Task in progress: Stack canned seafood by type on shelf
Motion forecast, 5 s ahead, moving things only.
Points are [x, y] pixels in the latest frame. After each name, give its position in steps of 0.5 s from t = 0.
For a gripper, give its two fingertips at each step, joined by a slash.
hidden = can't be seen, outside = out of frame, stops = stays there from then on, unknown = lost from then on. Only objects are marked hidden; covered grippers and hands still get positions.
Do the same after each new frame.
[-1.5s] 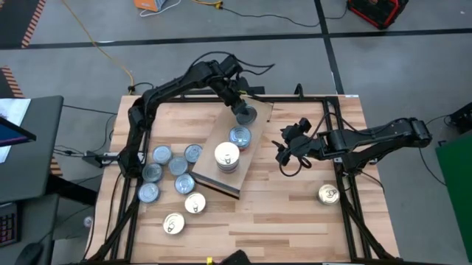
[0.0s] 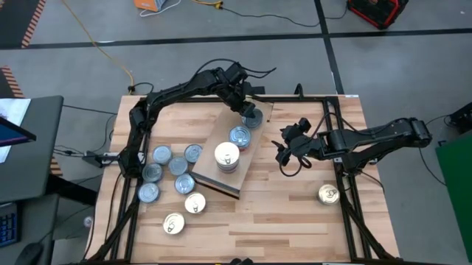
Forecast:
gold pull-tab can with blue label: [174, 223] [174, 223] [174, 223] [174, 223] [174, 223] [174, 223] [174, 223] hidden hidden [199, 222] [221, 213]
robot's left gripper: [250, 115]/[253, 117] [248, 113]/[253, 118] [246, 95]/[252, 105] [247, 77]/[252, 92] [235, 117]/[237, 135] [190, 175]/[190, 193] [177, 207]/[179, 223] [187, 210]/[186, 226] [216, 210]/[216, 226] [189, 213]/[186, 228] [218, 215]/[215, 230]
robot's right gripper: [272, 142]/[280, 131] [272, 142]/[280, 131] [272, 142]/[280, 131] [277, 145]/[284, 134] [273, 158]/[279, 146] [268, 164]/[274, 152] [263, 172]/[269, 160] [263, 176]/[268, 164] stops

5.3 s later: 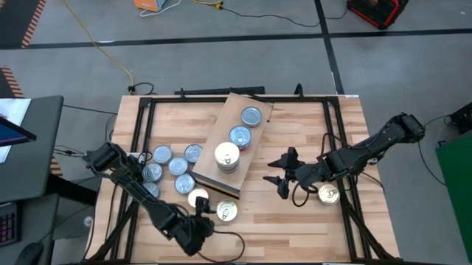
gold pull-tab can with blue label: [226, 211] [228, 210] [228, 210] [231, 211] [236, 211] [240, 211] [240, 211] [240, 211] [244, 211] [268, 213] [287, 222]
robot's left gripper: [216, 213]/[213, 228] [236, 211]/[232, 225] [223, 208]/[218, 222] [224, 197]/[217, 209] [236, 199]/[231, 212] [231, 216]/[226, 232] [216, 217]/[211, 233] [213, 212]/[209, 228] [213, 210]/[210, 225] [213, 209]/[210, 225] [213, 218]/[209, 234]
robot's right gripper: [264, 178]/[268, 166] [264, 178]/[268, 166] [265, 182]/[268, 169] [264, 182]/[268, 169] [265, 183]/[268, 170] [261, 201]/[265, 189] [249, 205]/[254, 193] [250, 206]/[256, 195] [248, 213]/[252, 201] [275, 192]/[282, 182] [279, 218]/[283, 204]

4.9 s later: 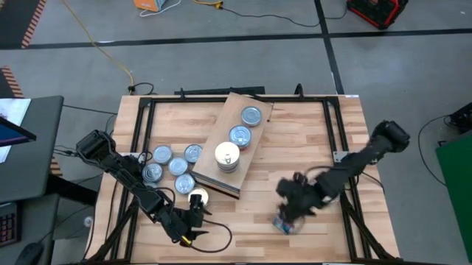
gold pull-tab can with blue label: [287, 222] hidden hidden hidden hidden hidden hidden [257, 210] [250, 206] [233, 188] [224, 151]
robot's left gripper: [212, 215]/[209, 231] [217, 216]/[214, 232] [217, 215]/[213, 231] [216, 213]/[213, 229] [214, 213]/[211, 228] [215, 219]/[211, 235] [222, 224]/[216, 241] [234, 213]/[230, 230] [238, 205]/[237, 223] [222, 177]/[225, 197] [203, 148]/[208, 166]
robot's right gripper: [278, 206]/[283, 193] [289, 229]/[296, 215] [287, 236]/[295, 223] [285, 233]/[294, 217] [289, 234]/[300, 217] [290, 232]/[300, 216] [293, 225]/[297, 215] [269, 217]/[269, 205] [256, 209]/[256, 197] [239, 189]/[239, 177] [230, 152]/[230, 140]

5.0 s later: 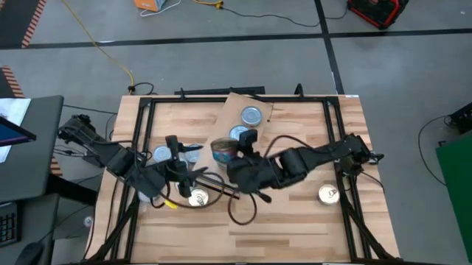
robot's left gripper: [203, 148]/[208, 166] [197, 139]/[202, 158] [209, 140]/[212, 158] [210, 144]/[212, 162] [212, 142]/[214, 161] [206, 149]/[206, 169] [195, 178]/[193, 197] [194, 187]/[193, 205] stops
robot's right gripper: [230, 152]/[230, 140] [230, 148]/[230, 136] [231, 152]/[232, 140] [232, 163]/[233, 143] [234, 167]/[235, 146] [243, 172]/[246, 149] [273, 196]/[276, 177] [311, 200]/[316, 187] [322, 198]/[329, 186] [319, 200]/[324, 188] [290, 192]/[293, 179]

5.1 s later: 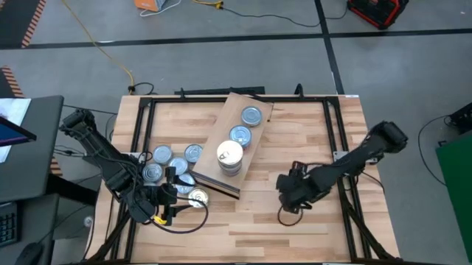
gold pull-tab can with blue label: hidden [297, 183] [295, 185] [285, 184] [279, 183] [277, 181] [276, 180] [277, 180] [282, 180] [288, 181] hidden
robot's right gripper: [284, 193]/[288, 179] [298, 186]/[307, 176] [301, 190]/[310, 181] [279, 184]/[287, 174] [286, 193]/[293, 182] [286, 190]/[294, 180] [286, 190]/[294, 179] [285, 183]/[293, 174] [292, 186]/[301, 177] [286, 189]/[294, 178] [286, 192]/[284, 177]

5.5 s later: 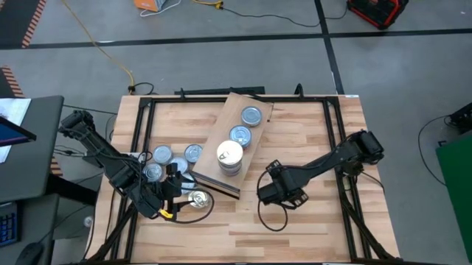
gold pull-tab can with blue label: hidden hidden hidden hidden [263, 172] [249, 158] [231, 154] [229, 153] stops
robot's left gripper: [195, 183]/[195, 200] [194, 183]/[194, 200] [194, 182]/[194, 200] [199, 183]/[197, 202] [201, 169]/[202, 186] [203, 167]/[206, 181] [207, 163]/[209, 170] [213, 166]/[214, 174] [217, 165]/[217, 176] stops
robot's right gripper: [292, 188]/[280, 173] [294, 181]/[280, 170] [291, 183]/[283, 176] [285, 193]/[281, 181] [260, 165]/[260, 154] [244, 144]/[245, 140] [223, 141]/[225, 136] [224, 144]/[226, 140] [226, 142]/[230, 138] [225, 142]/[229, 139] [232, 143]/[236, 141]

